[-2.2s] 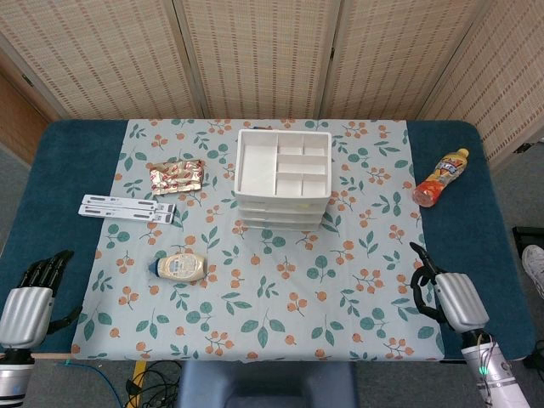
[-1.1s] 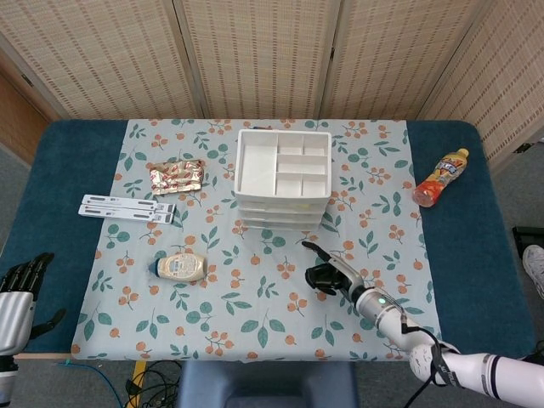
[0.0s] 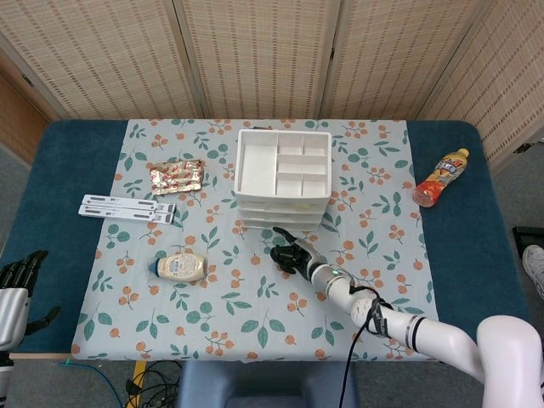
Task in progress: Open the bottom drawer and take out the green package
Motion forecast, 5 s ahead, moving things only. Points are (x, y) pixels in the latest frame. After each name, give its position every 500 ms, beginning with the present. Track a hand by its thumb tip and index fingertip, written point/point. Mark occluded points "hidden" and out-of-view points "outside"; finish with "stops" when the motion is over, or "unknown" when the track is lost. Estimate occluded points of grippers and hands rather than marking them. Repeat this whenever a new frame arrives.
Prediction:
white plastic drawer cabinet: (282, 178) (282, 178) (282, 178) (282, 178) (282, 178) (280, 184) (279, 190) stops
clear plastic drawer: (280, 209) (280, 209) (280, 209) (280, 209) (280, 210) (279, 218) (277, 227) stops
right robot hand: (275, 261)/(274, 228) (273, 258)/(271, 226) (270, 258)/(268, 226) (269, 258)/(268, 226) (270, 258)/(266, 227) (271, 267)/(265, 236) (272, 277)/(264, 247) (274, 286)/(266, 251) (289, 286)/(278, 244) (303, 278)/(290, 236) (303, 278)/(290, 238)

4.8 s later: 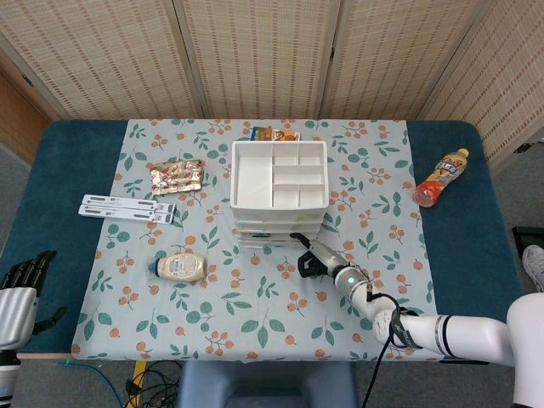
clear plastic drawer: (277, 227) (276, 230) (275, 240) (275, 250) (275, 257) stops
small green package: (260, 233) (260, 235) (259, 243) (258, 255) (258, 262) stops
left robot hand: (66, 308)/(56, 252) (66, 308)/(56, 252) (66, 309)/(56, 253) (67, 309)/(57, 253) (67, 308)/(58, 252) (67, 307)/(57, 252) (65, 309)/(55, 253) (64, 310)/(52, 254) (60, 311)/(48, 255) stops
right robot hand: (303, 275)/(291, 235) (303, 282)/(290, 242) (302, 297)/(287, 257) (302, 309)/(286, 269) (302, 315)/(286, 274) (301, 308)/(282, 265) (290, 291)/(265, 251) (272, 272)/(251, 247) (265, 271)/(247, 250) stops

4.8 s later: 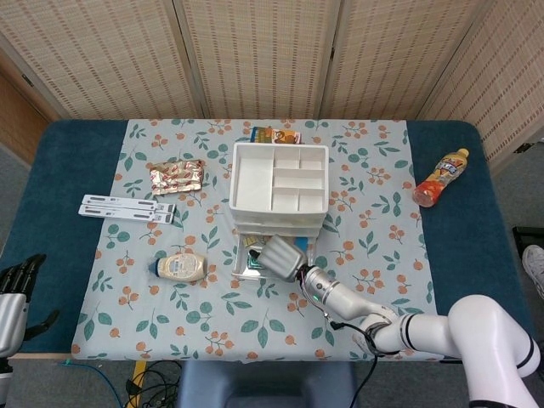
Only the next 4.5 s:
small green package: (258, 262) (258, 262) (258, 262) (257, 262) (257, 262) (260, 262) (273, 282) (279, 294) (269, 291) (269, 291)
left robot hand: (59, 310)/(46, 255) (58, 311)/(45, 256) (56, 313)/(43, 257) (56, 312)/(43, 257) (56, 312)/(44, 256) (59, 310)/(47, 255) (64, 309)/(53, 253) (63, 309)/(52, 254) (64, 309)/(53, 253) (70, 306)/(61, 250)
right robot hand: (264, 269)/(250, 252) (262, 268)/(249, 251) (258, 267)/(246, 252) (258, 266)/(246, 252) (258, 265)/(246, 252) (261, 266)/(248, 252) (274, 285)/(261, 272) (280, 296)/(268, 285) (282, 293)/(254, 273) (348, 271)/(320, 234)

